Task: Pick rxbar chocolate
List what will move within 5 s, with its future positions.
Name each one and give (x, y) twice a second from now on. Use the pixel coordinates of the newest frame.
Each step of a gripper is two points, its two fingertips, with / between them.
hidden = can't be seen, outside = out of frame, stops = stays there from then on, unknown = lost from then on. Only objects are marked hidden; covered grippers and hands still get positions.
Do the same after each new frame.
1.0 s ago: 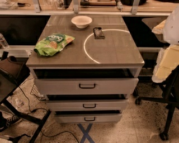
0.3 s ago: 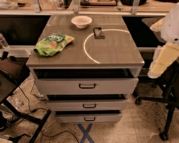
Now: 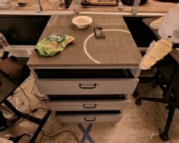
robot gripper: (143, 67)/(151, 25) (125, 43)/(146, 14) (115, 26)/(137, 9) (112, 25)/(133, 10) (109, 24)/(130, 11) (105, 23)/(126, 13) (101, 25)/(123, 17) (97, 27)/(119, 21) (92, 30)/(116, 25) (89, 31)/(114, 28) (87, 34)/(112, 31)

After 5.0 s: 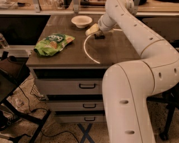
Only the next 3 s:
black rxbar chocolate bar: (99, 33) (99, 33) (99, 33) (100, 32) (99, 31) (101, 22) (103, 11)
robot gripper: (87, 34)/(112, 31) (89, 35)/(112, 32) (92, 35)/(110, 32) (96, 33)/(104, 32) (95, 32)/(103, 31) (96, 23)/(104, 21) (98, 11)/(105, 9)

